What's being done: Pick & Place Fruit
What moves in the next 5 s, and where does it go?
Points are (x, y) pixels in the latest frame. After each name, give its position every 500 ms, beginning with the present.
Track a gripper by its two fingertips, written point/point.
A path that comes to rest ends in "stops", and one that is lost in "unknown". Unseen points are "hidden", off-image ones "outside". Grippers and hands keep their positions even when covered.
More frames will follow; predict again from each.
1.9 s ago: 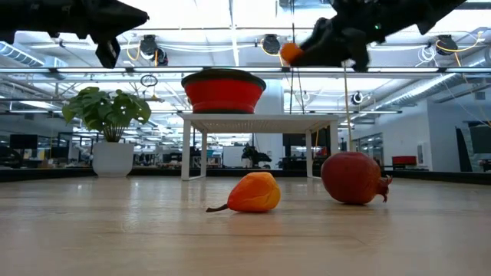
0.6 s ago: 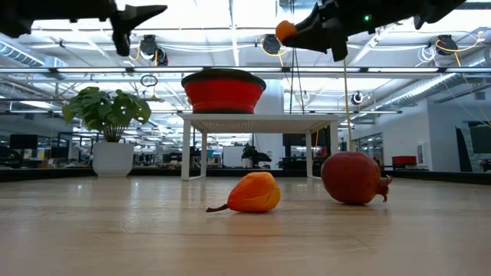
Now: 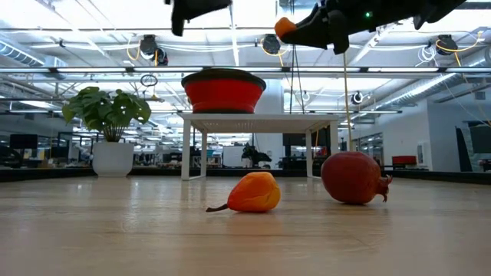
small orange: (285, 29) (287, 21) (289, 30) (290, 31) (289, 16) (281, 15) (273, 14) (270, 19) (264, 27) (253, 38) (245, 54)
robot's left gripper: (230, 1)/outside (272, 16)/outside (279, 26)/(287, 6) (274, 25)/(282, 6) (273, 26)/(282, 6) (273, 26)/outside (273, 27)/(283, 0) (275, 24)/(280, 9) (271, 31)/(277, 18) (255, 42)/(261, 33) (247, 53)/(253, 46)
robot's right gripper: (282, 39)/(283, 35) (283, 34)/(284, 28) (285, 39)/(286, 33) (286, 42)/(288, 36) (284, 28)/(286, 23) (275, 25)/(278, 21) (265, 20)/(269, 16) (265, 23)/(269, 20) (267, 33)/(275, 28) (274, 65)/(280, 62) (269, 63)/(269, 63)

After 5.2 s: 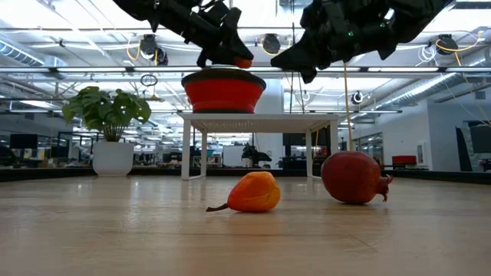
robot's left gripper: (246, 61)/(252, 56) (235, 71)/(241, 67) (231, 74)/(237, 70) (223, 85)/(229, 81) (224, 84)/(232, 79) (219, 62)/(230, 54) (211, 51)/(217, 46) (220, 29)/(221, 29) (227, 20)/(227, 20) (207, 20)/(207, 20) (158, 4)/(158, 3)
robot's right gripper: (271, 63)/(271, 63) (272, 66)/(272, 66) (272, 66)/(272, 66) (272, 65)/(272, 65) (272, 66)/(272, 66) (276, 65)/(276, 65) (299, 53)/(299, 53) (318, 31)/(318, 31) (335, 31)/(335, 32) (342, 27)/(342, 27) (341, 27)/(341, 27)

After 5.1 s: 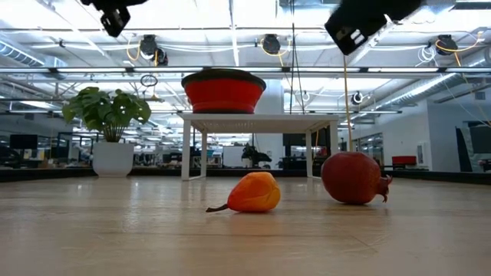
robot's left gripper: (150, 2)/(150, 2) (119, 1)/outside (94, 14)/(93, 13) (89, 25)/(88, 25) (88, 29)/(87, 29) stops
robot's right gripper: (332, 23)/(332, 23) (315, 43)/(315, 43) (313, 68)/(309, 73) (359, 64)/(343, 96) (355, 80)/(357, 118) (352, 79)/(351, 115) (333, 63)/(333, 104) (341, 67)/(338, 101) (344, 130)/(337, 145) (340, 143)/(332, 151) (352, 178)/(340, 179)

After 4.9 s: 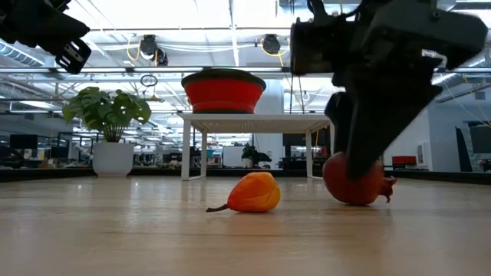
red pomegranate: (355, 178) (352, 178) (352, 178) (331, 155) (241, 53) (209, 0) hidden hidden hidden hidden hidden
robot's right gripper: (351, 176)/(339, 177) (352, 181)/(340, 181) (351, 181)/(340, 181) (341, 177)/(336, 180) (222, 19)/(231, 53) outside outside outside outside/(212, 11) outside outside

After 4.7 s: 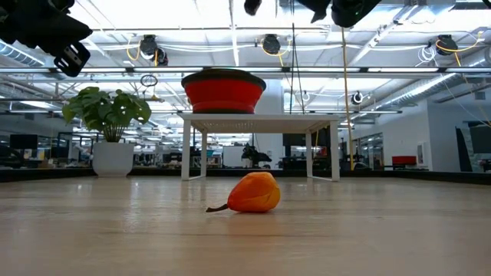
red pomegranate: hidden hidden hidden (230, 24) (251, 45) (250, 51) (249, 56) (239, 38) (234, 30) (233, 20) (231, 13)
robot's left gripper: (90, 33)/(88, 31) (91, 34)/(89, 31) (91, 34)/(89, 32) (91, 34)/(89, 31) (95, 37)/(94, 35) (98, 39)/(97, 37) (113, 30)/(112, 28) outside outside outside (220, 18)/outside
robot's right gripper: outside outside outside (228, 15)/(229, 31) (248, 36)/(251, 49) (252, 40)/(256, 52) (246, 47)/(250, 57) (236, 31)/(239, 41) (231, 25)/(234, 31) (230, 21)/(236, 21) (226, 9)/(232, 8)

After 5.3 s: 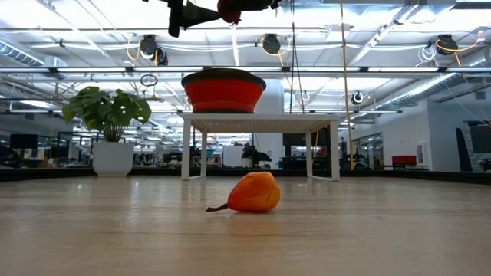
red pomegranate: (229, 10) (228, 8) (228, 9) (227, 14) (224, 25) (222, 38) (219, 50) hidden hidden hidden hidden
robot's left gripper: (222, 13)/outside (228, 16)/outside (233, 15)/outside (232, 18)/(239, 0) (229, 28)/(237, 13) (222, 42)/(231, 31) (218, 52)/(227, 45) (219, 67)/(227, 64) (219, 72)/(227, 67) (216, 78)/(224, 74) (219, 83)/(227, 78)
robot's right gripper: (226, 8)/(232, 7) (225, 4)/(230, 4) (225, 5)/(231, 5) (226, 10)/(231, 9) (232, 22)/(241, 21) (242, 43)/(250, 43) (241, 43)/(245, 46) (244, 45)/(244, 46) stops

